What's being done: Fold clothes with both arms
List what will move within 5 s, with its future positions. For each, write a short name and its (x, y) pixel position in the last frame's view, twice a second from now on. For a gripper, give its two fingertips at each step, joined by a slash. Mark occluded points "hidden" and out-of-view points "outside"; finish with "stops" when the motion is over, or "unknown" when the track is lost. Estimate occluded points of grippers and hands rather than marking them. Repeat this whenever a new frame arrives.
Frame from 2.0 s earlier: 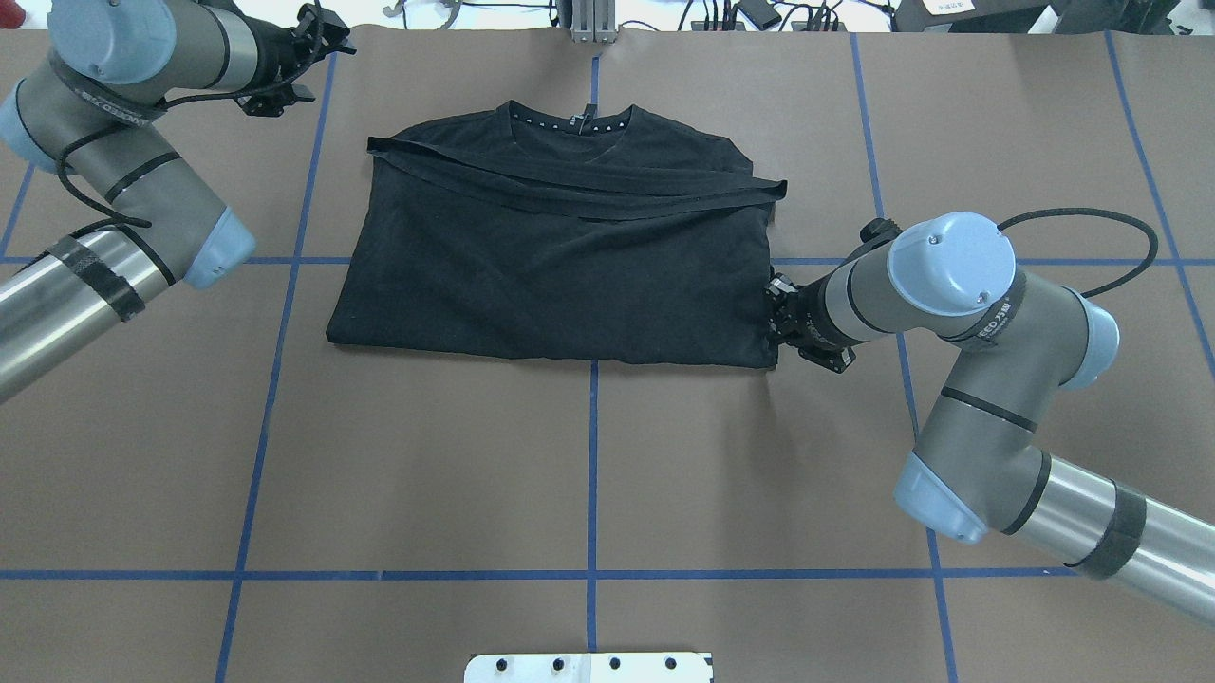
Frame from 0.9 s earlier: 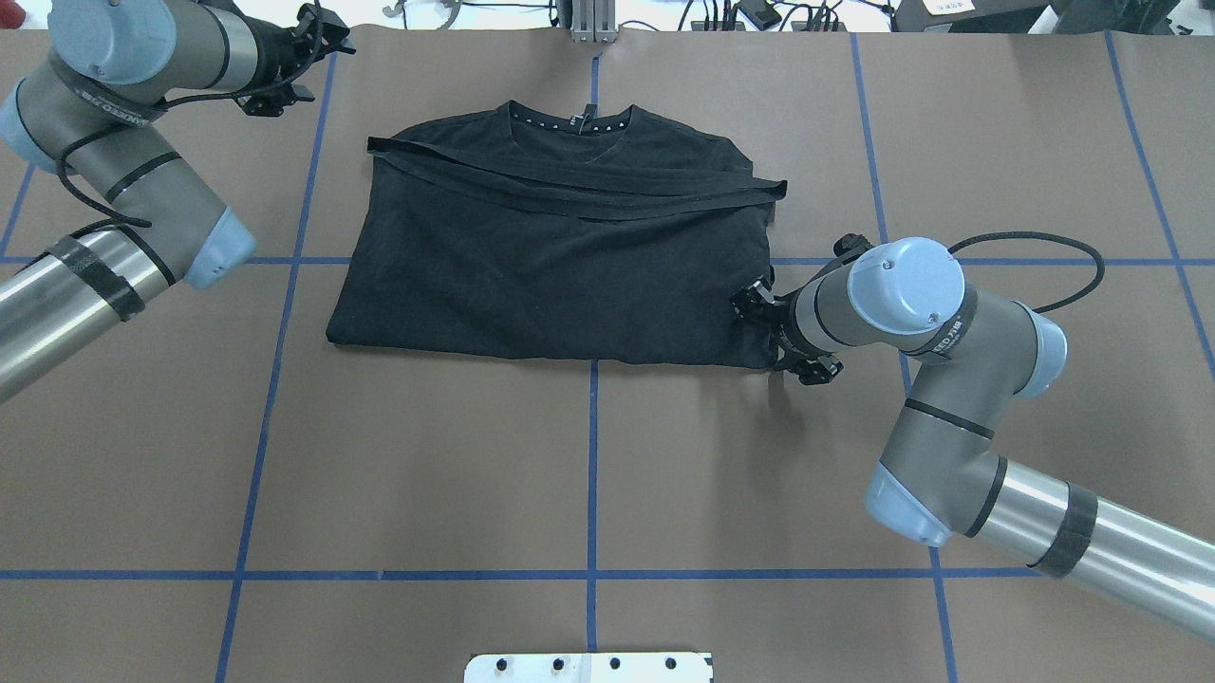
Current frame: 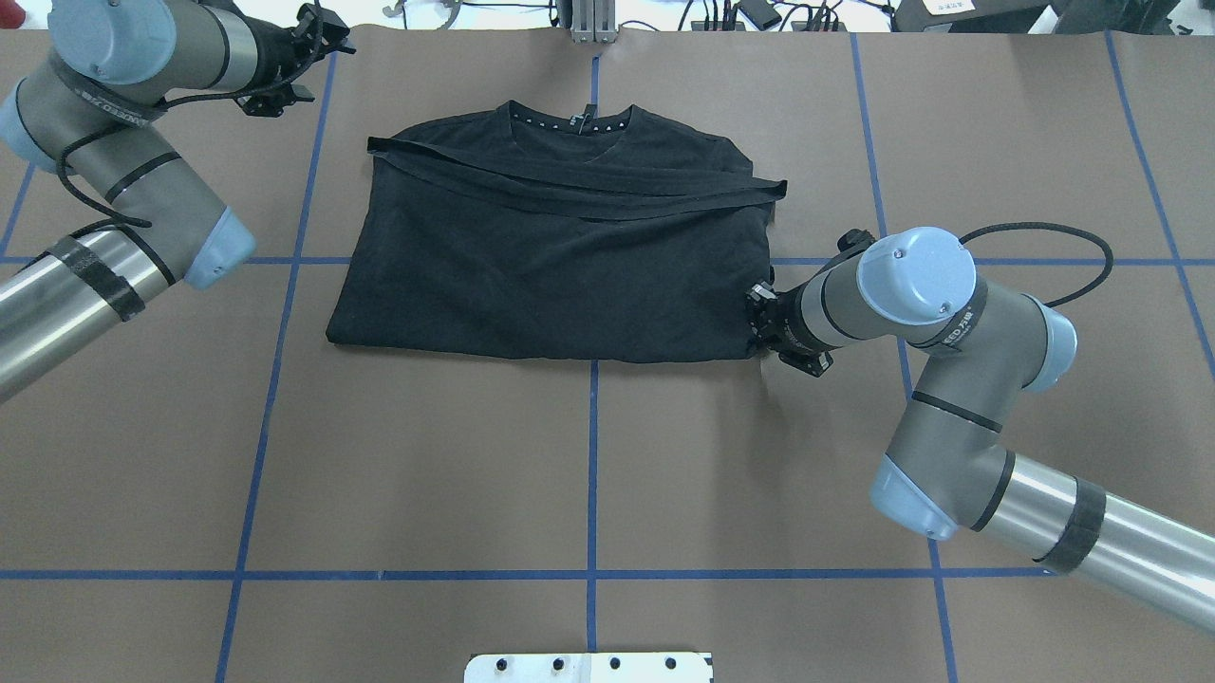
black T-shirt: (564, 243) (582, 261) (611, 321) (631, 406) (634, 417) stops
robot's left gripper: (312, 92)/(350, 49) (312, 92)/(350, 48) (322, 88)/(360, 43) (348, 102)/(387, 51) (344, 167)/(386, 111) (349, 266)/(394, 215) (364, 344)/(414, 298) (358, 380)/(403, 343) (363, 383)/(403, 353) (379, 374)/(403, 356) (393, 356)/(394, 355)
robot's right gripper: (756, 340)/(758, 343) (779, 360)/(781, 363) (771, 476)/(773, 479) (721, 643)/(740, 657) (706, 557)/(772, 610) (741, 391)/(797, 450) (740, 300)/(791, 361) (743, 283)/(792, 344) stops

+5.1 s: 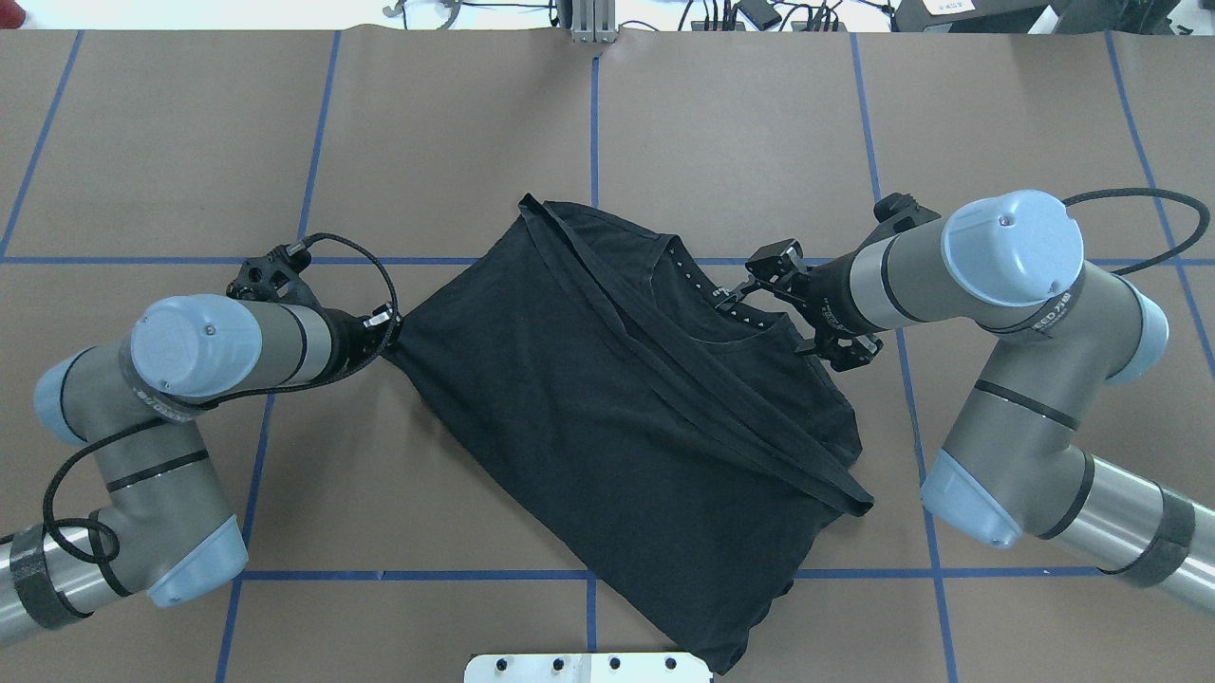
black T-shirt: (638, 415) (626, 387) (614, 357) (603, 327) (594, 305) (594, 305) (594, 305) (594, 305) (594, 305) (617, 330) (628, 343)
robot's left gripper: (392, 345)/(392, 345) (419, 220)/(419, 220) (494, 98)/(494, 98) (476, 57)/(508, 45) (359, 115)/(414, 100) (310, 145)/(365, 131) stops
robot's right gripper: (748, 290)/(797, 347) (747, 289)/(796, 346) (746, 287)/(795, 343) (718, 295)/(768, 349) (617, 382)/(682, 415) (616, 467)/(677, 457) (634, 481)/(674, 467) (636, 487)/(672, 474) (665, 466)/(666, 465) (750, 511)/(751, 511) (756, 504)/(781, 501)

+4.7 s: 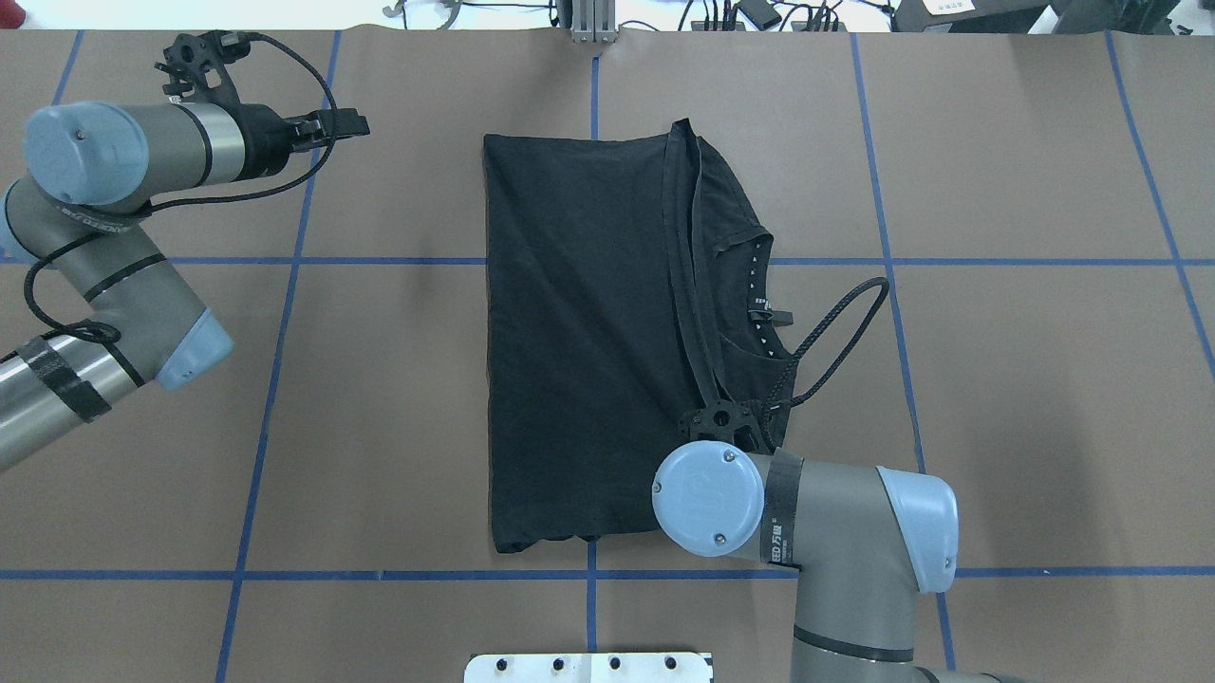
robot's right gripper: (760, 523)/(761, 522) (755, 490)/(794, 486) (716, 439)/(793, 431) (674, 393)/(745, 384) (683, 386)/(752, 375) (691, 373)/(760, 362) (685, 370)/(754, 358) (677, 382)/(746, 370) (685, 376)/(754, 364) (696, 374)/(764, 361) (713, 377)/(782, 364)

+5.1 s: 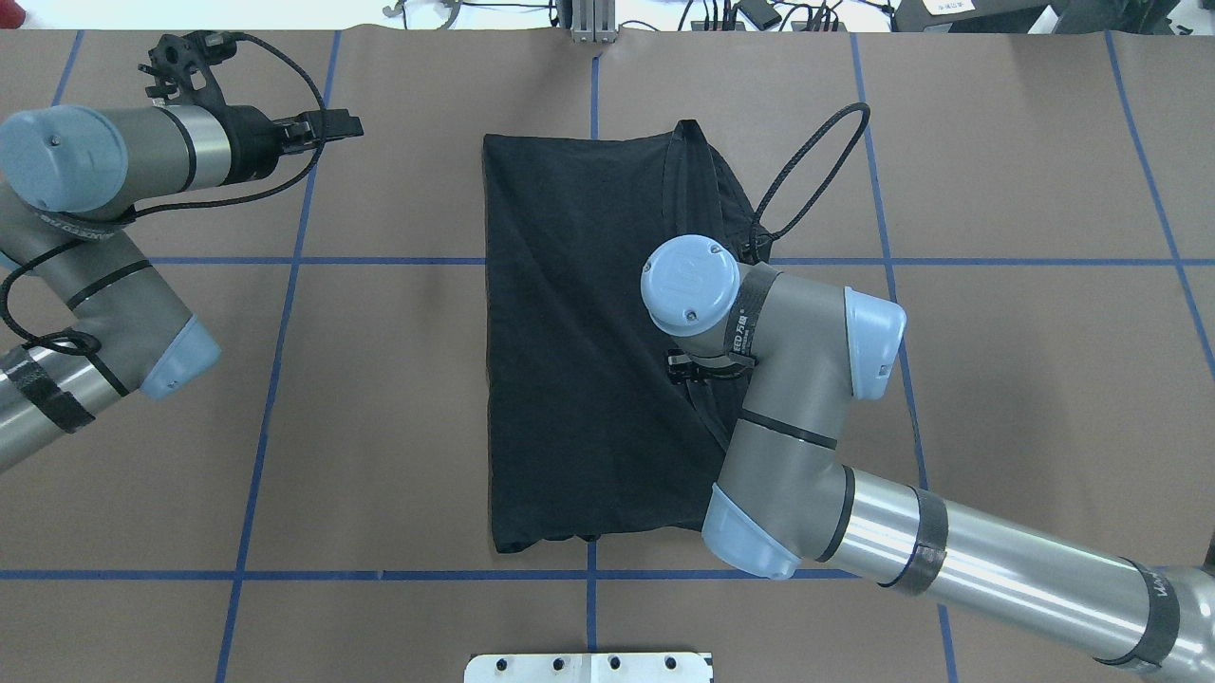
robot's right gripper: (709, 379)/(779, 365) (686, 384)/(755, 370) (683, 382)/(751, 368) (687, 380)/(755, 365) (687, 380)/(754, 366) (685, 385)/(752, 370) (694, 375)/(762, 360) (707, 370)/(775, 353) (695, 408)/(766, 389) (718, 434)/(754, 423) (719, 445)/(751, 434)

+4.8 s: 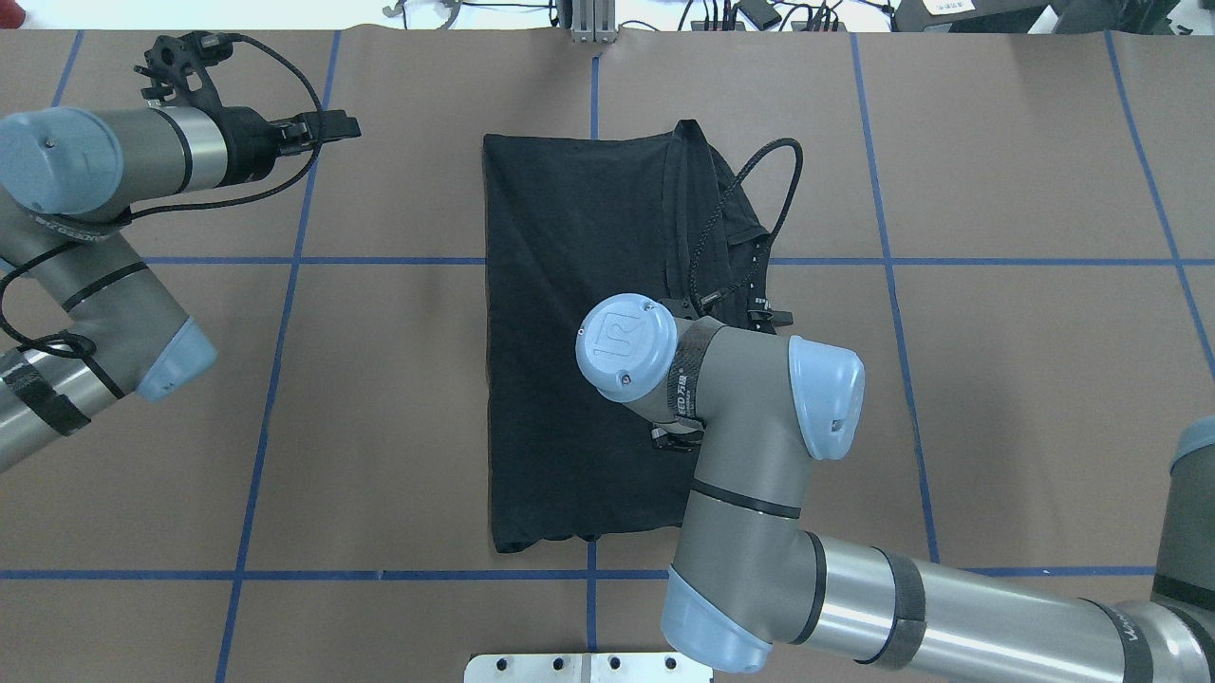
black T-shirt: (628, 343) (628, 343) (628, 343) (628, 343) (628, 343) (628, 343) (644, 356) (659, 368) stops
robot's right gripper: (721, 441)/(751, 432) (719, 453)/(753, 439) (727, 463)/(757, 447) (729, 468)/(755, 454) (745, 463)/(748, 462) (755, 453)/(755, 453) (812, 492)/(812, 492) (808, 497)/(823, 494) (768, 440)/(839, 427) (717, 330)/(787, 318) (719, 302)/(785, 288)

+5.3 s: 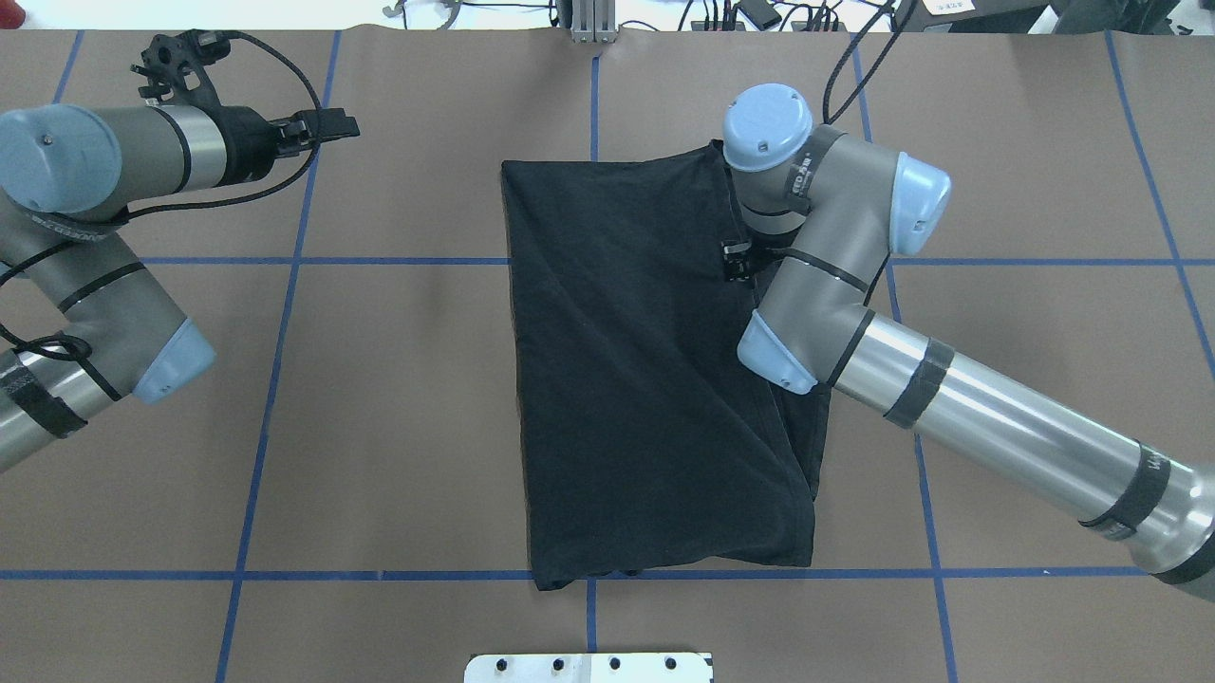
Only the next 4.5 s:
robot's left gripper: (299, 145)/(355, 127) (301, 145)/(357, 127) (315, 155)/(369, 134) (326, 154)/(379, 128) (331, 154)/(383, 128) (327, 159)/(379, 132) stops
robot's right gripper: (755, 285)/(820, 268) (789, 290)/(861, 279) (742, 344)/(806, 380) (767, 418)/(810, 476) (781, 493)/(822, 554) (781, 504)/(820, 561) (787, 481)/(823, 536) (789, 476)/(825, 530) (792, 483)/(825, 531) (790, 490)/(817, 528)

